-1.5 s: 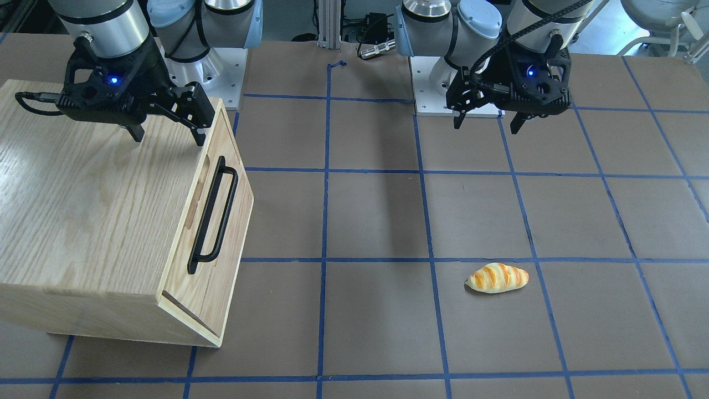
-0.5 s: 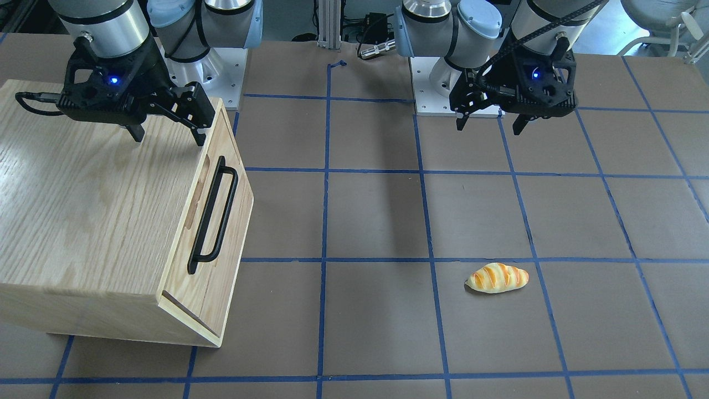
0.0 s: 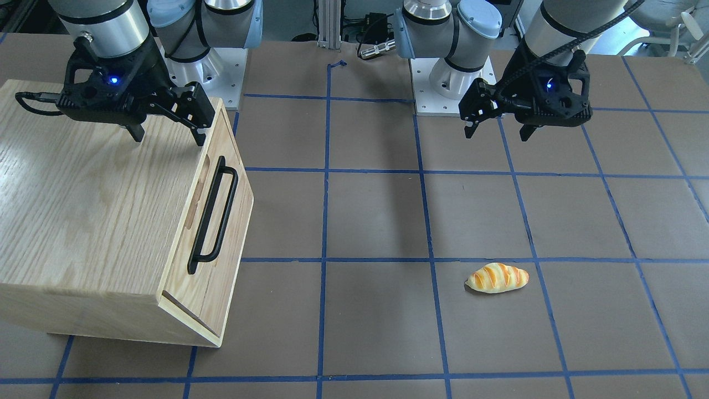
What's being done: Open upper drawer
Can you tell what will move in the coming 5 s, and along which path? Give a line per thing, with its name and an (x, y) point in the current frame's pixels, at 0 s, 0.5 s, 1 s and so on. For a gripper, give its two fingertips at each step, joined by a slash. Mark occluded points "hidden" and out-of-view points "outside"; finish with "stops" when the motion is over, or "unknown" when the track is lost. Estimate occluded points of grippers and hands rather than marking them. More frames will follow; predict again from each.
robot's left gripper: (519, 137)/(469, 134) (523, 147)/(474, 146) (479, 167)/(431, 167) (418, 178)/(369, 177) (356, 186)/(307, 183) (319, 195)/(269, 190) (298, 200)/(248, 193) (283, 203)/(232, 196) (277, 205)/(226, 199) stops

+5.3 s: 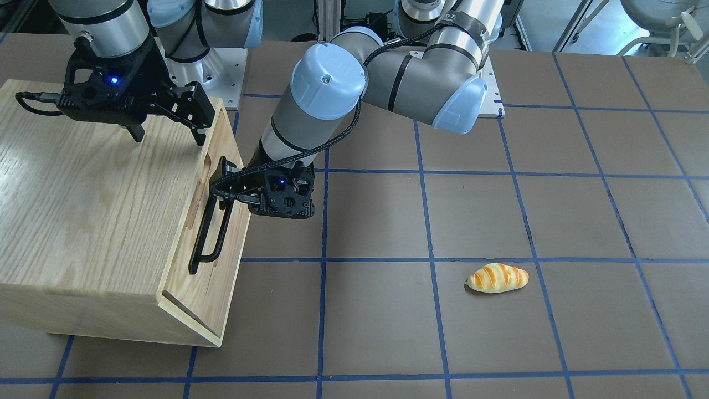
wooden upper drawer with black handle: (128, 214) (131, 214) (135, 214) (139, 215) (146, 215) (157, 217) (174, 218) (190, 220) (206, 221) (221, 223) (238, 227)
robot's left gripper: (275, 211)/(225, 206) (275, 218)/(225, 212) (280, 224)/(229, 218) (286, 229)/(234, 223) (292, 234)/(240, 228) (304, 240)/(252, 234) (320, 247)/(267, 241) (336, 251)/(283, 245) (353, 258)/(300, 253) (365, 263)/(313, 259) (386, 271)/(333, 268)

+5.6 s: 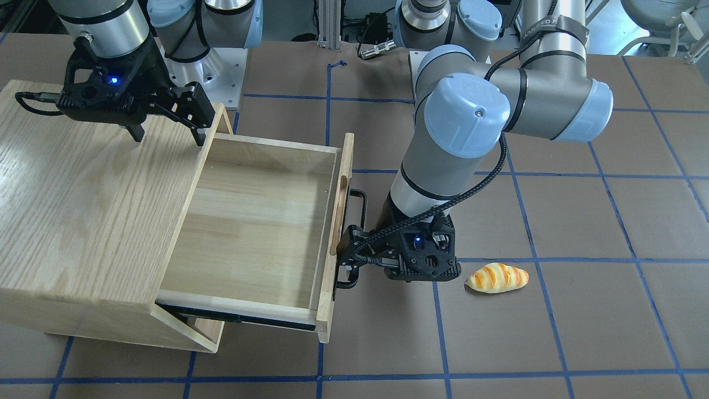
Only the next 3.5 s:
robot's left gripper: (405, 276)/(353, 275) (416, 274)/(364, 274) (416, 263)/(364, 263) (450, 244)/(392, 241) (555, 214)/(496, 215) (586, 183)/(525, 184) (557, 166)/(501, 165) (539, 159)/(484, 155)

